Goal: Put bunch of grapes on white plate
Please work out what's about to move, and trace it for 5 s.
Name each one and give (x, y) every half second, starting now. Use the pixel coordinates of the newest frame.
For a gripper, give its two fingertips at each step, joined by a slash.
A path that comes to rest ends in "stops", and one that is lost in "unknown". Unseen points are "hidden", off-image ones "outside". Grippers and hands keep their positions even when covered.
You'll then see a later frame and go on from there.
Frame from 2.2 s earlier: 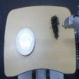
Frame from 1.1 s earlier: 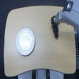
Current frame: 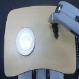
bunch of dark grapes: (55, 26) (55, 26) (55, 26) (54, 26) (52, 25) (52, 25) (52, 23) (49, 21) (41, 26) (30, 35) (26, 38)
robot gripper: (51, 23)/(61, 24) (51, 24)/(59, 24) (51, 24)/(58, 25) (51, 24)/(55, 24) (50, 23)/(54, 24) (51, 22)/(54, 23) (51, 21)/(54, 21) (48, 19)/(51, 20) (39, 24)/(43, 24) (28, 32)/(31, 32) (23, 35)/(27, 35)

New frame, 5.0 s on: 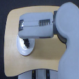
bunch of dark grapes: (26, 38) (26, 40) stops
robot gripper: (23, 35)/(27, 35) (24, 37)/(27, 37) (24, 38)/(28, 38) (24, 38)/(29, 38) (23, 37)/(30, 37) (22, 37)/(32, 37) (22, 35)/(32, 35) (20, 28)/(31, 28) (23, 20)/(35, 21) (39, 21)/(50, 22) (56, 23)/(68, 24)

